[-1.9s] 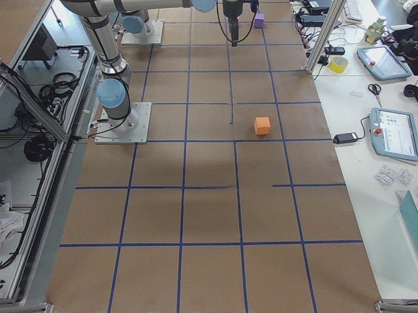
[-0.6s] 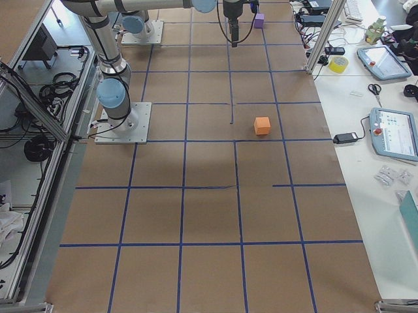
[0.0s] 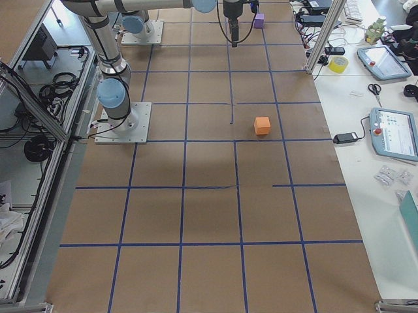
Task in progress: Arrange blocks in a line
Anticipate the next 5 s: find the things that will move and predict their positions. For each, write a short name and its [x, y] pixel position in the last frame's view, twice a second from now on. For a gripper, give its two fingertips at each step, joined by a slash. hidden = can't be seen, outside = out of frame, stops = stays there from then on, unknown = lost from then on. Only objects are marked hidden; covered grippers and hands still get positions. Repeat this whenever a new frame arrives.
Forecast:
orange block: [262, 126] [262, 126] [262, 126] [262, 126] [262, 126] [262, 126] [262, 126] [263, 125] [264, 115] [262, 90] [260, 67]
robot's right gripper: [233, 34]/[234, 47] [235, 36]/[236, 48] [241, 46]/[242, 59] [255, 74]/[254, 88] [262, 104]/[262, 118] [263, 116]/[265, 130] [263, 119]/[265, 132] [263, 122]/[265, 131] [267, 113]/[269, 121] [267, 84]/[269, 92] [261, 64]/[263, 70]

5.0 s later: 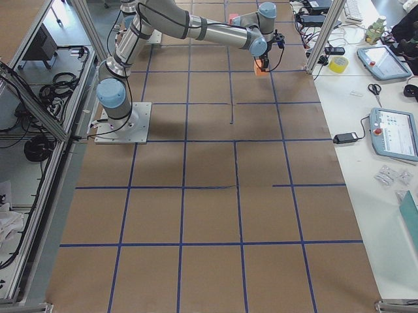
orange block: [261, 67] [256, 65] [251, 63] [251, 63] [251, 63] [251, 63] [251, 63] [251, 63] [251, 63] [253, 59] [255, 53]
robot's left gripper: outside outside outside outside outside outside [247, 17]/[249, 25] [253, 38]/[256, 46] [253, 51]/[258, 59] [252, 58]/[257, 66] [254, 59]/[257, 64]
robot's right gripper: [261, 65]/[263, 71] [255, 58]/[256, 64] [253, 61]/[254, 67] [253, 58]/[254, 66] [251, 35]/[252, 44] [232, 24]/[233, 34] [221, 30]/[221, 41] stops

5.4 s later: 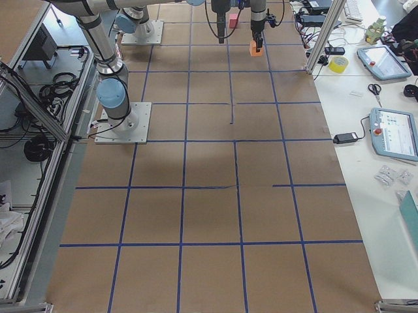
orange block: [256, 48] [257, 30] [255, 21] [252, 13] [251, 14] [250, 15] [249, 16] [247, 17] [246, 18] [244, 20] [243, 21]
robot's left gripper: [257, 46]/[259, 52] [258, 28]/[260, 33] [256, 16]/[257, 21] [253, 12]/[253, 16] [253, 11]/[254, 16] [252, 14]/[252, 19] [251, 15]/[251, 20] [248, 15]/[249, 19] [248, 17]/[249, 21] [246, 19]/[247, 24] [245, 20]/[246, 25]

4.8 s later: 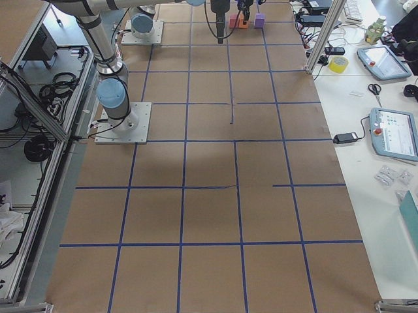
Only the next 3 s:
robot's left gripper: [245, 20]/[246, 24] [245, 19]/[246, 24] [249, 16]/[249, 21] [250, 12]/[250, 18] outside/[246, 0] outside outside

